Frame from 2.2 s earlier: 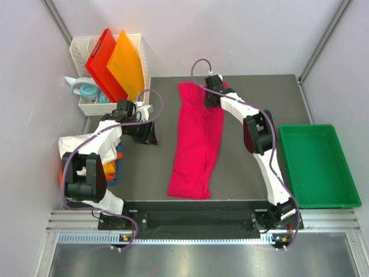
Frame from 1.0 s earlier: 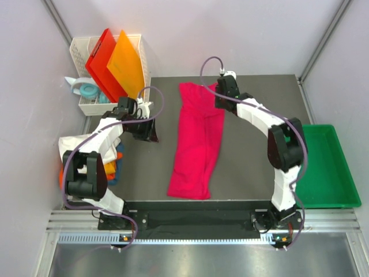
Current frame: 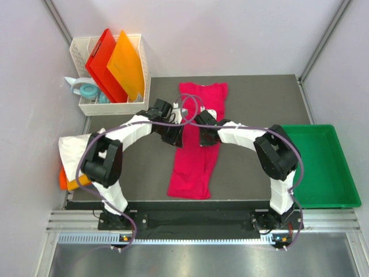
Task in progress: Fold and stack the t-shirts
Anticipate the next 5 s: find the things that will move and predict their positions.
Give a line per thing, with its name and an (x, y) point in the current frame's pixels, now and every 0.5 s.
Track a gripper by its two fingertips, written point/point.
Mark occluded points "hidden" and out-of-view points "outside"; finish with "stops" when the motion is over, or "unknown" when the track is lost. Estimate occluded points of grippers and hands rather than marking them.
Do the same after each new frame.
robot's left gripper: (179, 146)/(182, 147) (188, 139)/(191, 140) (188, 126)/(192, 127) (169, 128)/(175, 130) (161, 143)/(167, 146) (160, 148)/(166, 151) (160, 149)/(166, 152) (160, 151)/(166, 154) (163, 157)/(167, 159) stops
robot's right gripper: (204, 144)/(204, 144) (203, 141)/(203, 141) (204, 129)/(206, 129) (190, 134)/(201, 133) (209, 175)/(218, 175) (204, 177)/(213, 178) (214, 180)/(222, 181) (216, 183)/(222, 184) (216, 182)/(216, 182) (213, 181)/(222, 183) (217, 176)/(224, 177)

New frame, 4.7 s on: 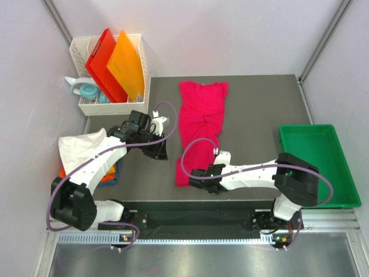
robot's left gripper: (163, 157)/(168, 159) (163, 157)/(168, 159) (163, 157)/(168, 159) (163, 157)/(168, 159) (166, 163)/(170, 164) (157, 156)/(162, 158) (134, 141)/(142, 142) (127, 136)/(145, 138) (125, 131)/(143, 132) stops
robot's right gripper: (215, 181)/(222, 182) (217, 174)/(224, 175) (214, 175)/(221, 176) (214, 177)/(215, 177) (214, 177)/(214, 177) (214, 177)/(214, 177) (215, 177)/(215, 177) (215, 178)/(215, 178) (215, 178)/(215, 178) (215, 178)/(215, 178) (218, 178)/(218, 178)

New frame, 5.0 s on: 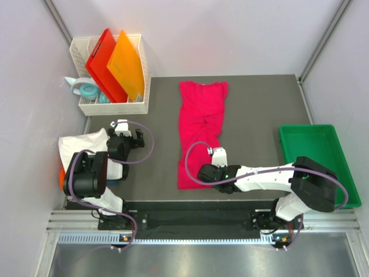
pink-red t-shirt: (201, 134) (201, 136) (201, 136) (201, 136) (201, 136) (201, 136) (201, 136) (200, 136) (200, 130) (201, 124) (201, 119)
robot's left gripper: (124, 132)/(142, 132) (140, 109)/(159, 109) (149, 150)/(168, 144) (165, 175)/(179, 171) (175, 184)/(183, 183) (179, 184)/(185, 184) (184, 186)/(184, 186) (179, 184)/(179, 184) (180, 175)/(180, 175) (178, 155)/(178, 155) (176, 134)/(176, 134)
robot's right gripper: (218, 178)/(218, 178) (221, 179)/(221, 179) (221, 179)/(221, 179) (220, 179)/(220, 179) (220, 179)/(220, 179) (220, 179)/(220, 179) (220, 179)/(220, 179) (221, 179)/(221, 179) (220, 176)/(220, 176) (223, 158)/(223, 158) (221, 135)/(221, 135)

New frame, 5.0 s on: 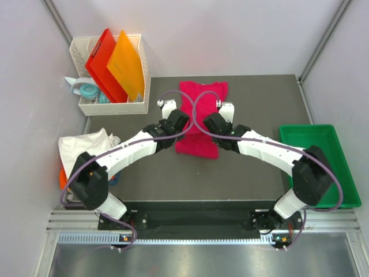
robot's left gripper: (176, 133)/(176, 133) (181, 126)/(181, 126) (183, 118)/(183, 118) (174, 114)/(192, 112) (175, 132)/(193, 129) (178, 146)/(196, 143) (172, 151)/(189, 148) (168, 155)/(186, 152) (172, 150)/(190, 146) (180, 149)/(189, 147) (182, 157)/(182, 157)
robot's right gripper: (220, 134)/(220, 134) (221, 128)/(221, 128) (220, 123)/(220, 123) (215, 115)/(229, 116) (218, 132)/(218, 132) (218, 145)/(218, 145) (227, 150)/(228, 150) (221, 151)/(228, 152) (214, 149)/(221, 149) (216, 149)/(216, 149) (221, 158)/(221, 158)

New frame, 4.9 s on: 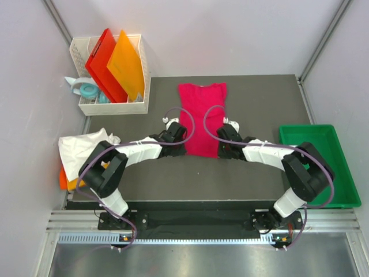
pink-red t-shirt: (202, 120) (198, 134) (195, 143) (194, 129) (193, 127) (193, 126) stops
robot's left gripper: (183, 152)/(183, 152) (181, 169)/(181, 169) (179, 182)/(179, 182) (179, 150)/(179, 150) (174, 127)/(174, 127) (175, 116)/(175, 116) (172, 111)/(172, 111) (159, 112)/(176, 107) (173, 120)/(179, 118) (169, 121)/(181, 117) (165, 120)/(182, 115)
robot's right gripper: (220, 154)/(220, 154) (222, 169)/(222, 169) (222, 179)/(222, 179) (223, 147)/(223, 147) (218, 119)/(218, 119) (215, 110)/(215, 110) (210, 104)/(210, 104) (209, 100)/(221, 101) (205, 113)/(205, 113) (208, 118)/(208, 118) (207, 113)/(214, 114)

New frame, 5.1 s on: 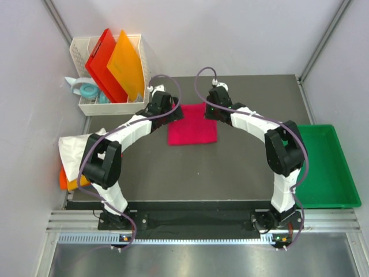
robot's left gripper: (166, 120)/(182, 115) (165, 137)/(175, 135) (126, 127)/(145, 119) (120, 138)/(139, 135) (125, 138)/(143, 138) (121, 134)/(139, 132) (121, 134)/(139, 132) (130, 125)/(148, 127) (137, 120)/(155, 123) (138, 127)/(155, 125) (151, 129)/(167, 127)
robot's right gripper: (205, 115)/(208, 116) (204, 136)/(204, 136) (218, 126)/(218, 126) (233, 134)/(235, 134) (236, 138)/(238, 137) (227, 134)/(229, 134) (221, 119)/(224, 119) (207, 120)/(210, 120) (205, 112)/(208, 112) (197, 113)/(200, 112) (195, 121)/(198, 121)

